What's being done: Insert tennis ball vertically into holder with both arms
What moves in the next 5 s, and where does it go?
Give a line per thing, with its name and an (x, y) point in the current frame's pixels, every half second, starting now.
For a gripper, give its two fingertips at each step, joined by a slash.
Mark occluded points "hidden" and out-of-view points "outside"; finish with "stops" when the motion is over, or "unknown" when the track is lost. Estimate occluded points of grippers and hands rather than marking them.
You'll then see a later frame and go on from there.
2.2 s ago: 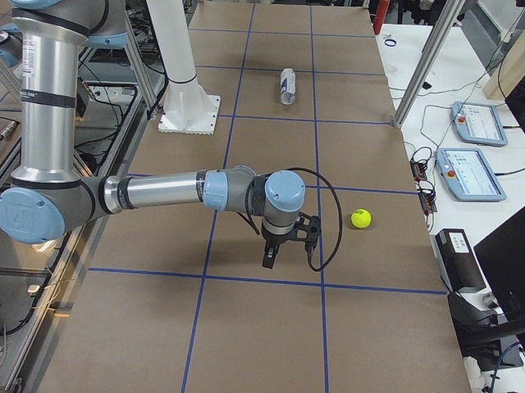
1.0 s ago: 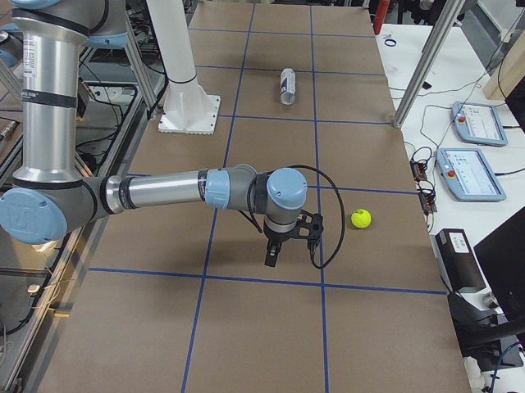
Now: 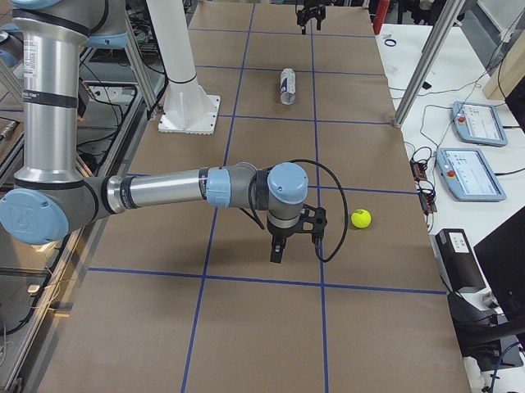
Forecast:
clear tennis ball can: (288, 86) (288, 86) (288, 86) (288, 86) (288, 86) (288, 86) (288, 86) (288, 86) (289, 87) (295, 84) (305, 80)
robot's left gripper: (318, 28)/(305, 32) (309, 51)/(292, 53) (303, 72)/(285, 74) (299, 83)/(281, 85) (297, 90)/(280, 92) (297, 93)/(279, 95) (295, 95)/(278, 97) (295, 96)/(278, 98) (294, 96)/(281, 98) (305, 84)/(291, 88) (318, 72)/(303, 79)

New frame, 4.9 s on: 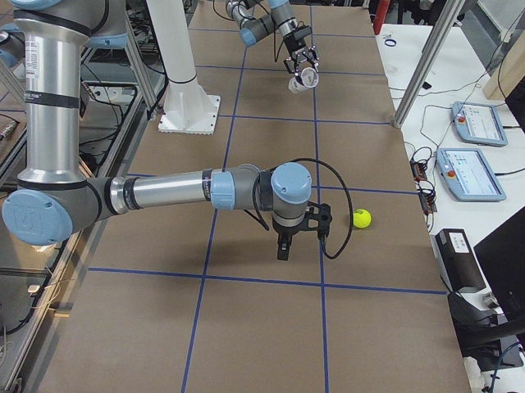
clear tennis ball can: (304, 80) (309, 81) (314, 82) (311, 89) (309, 91) (307, 93) stops
robot's left gripper: (315, 74)/(301, 81) (324, 63)/(310, 69) (324, 60)/(312, 65) (319, 68)/(307, 72) (316, 71)/(304, 76) (314, 72)/(303, 78) (313, 74)/(301, 79) (313, 73)/(299, 79) (317, 64)/(303, 71) (312, 49)/(300, 57) (301, 61)/(292, 67)
robot's right gripper: (287, 225)/(284, 254) (288, 222)/(285, 251) (289, 221)/(286, 249) (290, 220)/(287, 248) (291, 220)/(288, 248) (290, 220)/(287, 249) (290, 222)/(287, 250) (290, 222)/(287, 250) (291, 221)/(288, 250) (297, 213)/(295, 242) (299, 214)/(297, 243)

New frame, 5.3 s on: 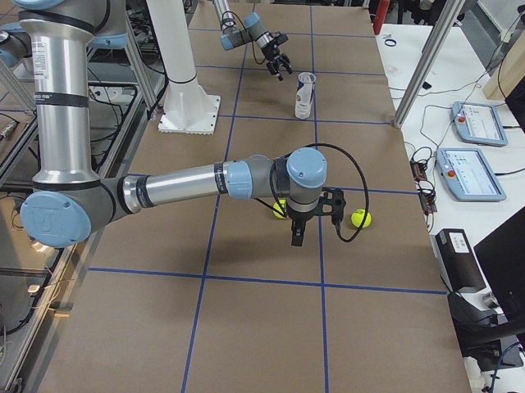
yellow tennis ball: (282, 209) (282, 209) (282, 209) (282, 209) (282, 209) (282, 208) (282, 208) (284, 202) (294, 184) (306, 159) (312, 140)
robot's left gripper: (291, 73)/(283, 79) (287, 82)/(278, 88) (288, 83)/(279, 89) (288, 84)/(279, 91) (288, 84)/(279, 91) (288, 84)/(279, 91) (288, 85)/(279, 92) (288, 85)/(279, 92) (292, 88)/(283, 96) (299, 88)/(289, 98) (303, 91)/(293, 101)
robot's right gripper: (299, 212)/(297, 240) (305, 190)/(304, 214) (306, 175)/(305, 195) (301, 181)/(301, 201) (292, 192)/(293, 211) (285, 199)/(286, 218) (283, 203)/(283, 219) (284, 197)/(285, 212) (299, 172)/(300, 188) (312, 148)/(312, 163) (314, 135)/(314, 150)

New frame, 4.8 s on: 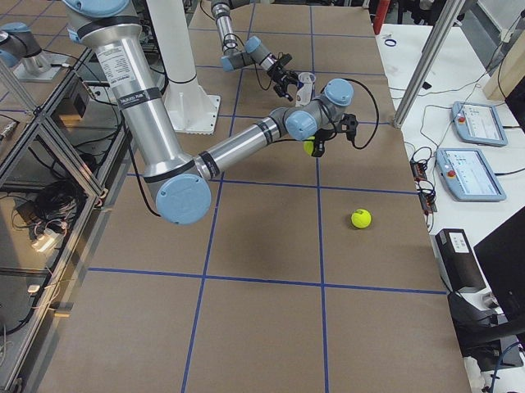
yellow tennis ball: (313, 147) (311, 134) (309, 122) (307, 109) (305, 99) (304, 91) (304, 83) (308, 73) (313, 65) stops
robot's left gripper: (301, 90)/(292, 100) (303, 93)/(294, 103) (304, 96)/(295, 106) (305, 96)/(296, 107) (307, 97)/(298, 108) (310, 97)/(301, 108) (311, 97)/(303, 107) stops
robot's right gripper: (314, 140)/(314, 155) (314, 129)/(314, 144) (311, 117)/(311, 132) (309, 103)/(308, 118) (308, 93)/(307, 107) (306, 86)/(305, 101) (305, 76)/(304, 91) (309, 66)/(308, 81) (316, 58)/(315, 71) stops

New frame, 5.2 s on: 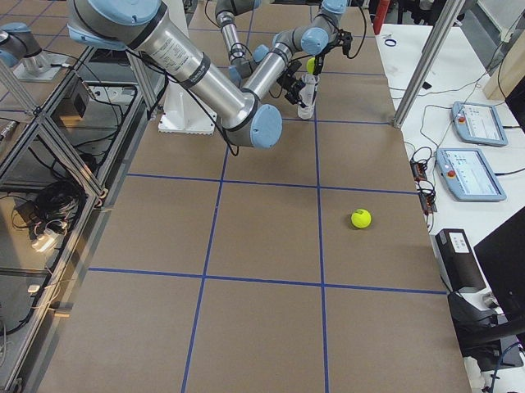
yellow tennis ball: (314, 66) (312, 82) (310, 98) (309, 112) stops
robot's right gripper: (316, 62)/(315, 75) (315, 65)/(314, 78) (314, 64)/(313, 80) (318, 60)/(316, 77) (343, 77)/(344, 95) (363, 123)/(372, 140) (372, 171)/(387, 188) (364, 195)/(379, 212) (354, 203)/(368, 219) (352, 210)/(367, 225) (355, 208)/(369, 223)

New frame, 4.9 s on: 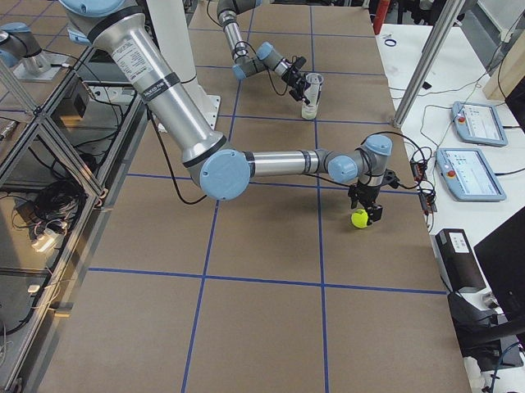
yellow tennis ball: (361, 219) (361, 219) (361, 219) (361, 162) (362, 104) (347, 73) (325, 55) (322, 61) (319, 74) (313, 92) (310, 101)
robot's right gripper: (354, 209)/(369, 224) (356, 210)/(370, 225) (359, 211)/(370, 222) (374, 166)/(382, 178) (370, 101)/(373, 114) (343, 50)/(343, 64) (327, 48)/(326, 61) (323, 59)/(322, 72) (321, 64)/(319, 77) (317, 62)/(315, 79) (315, 57)/(314, 74)

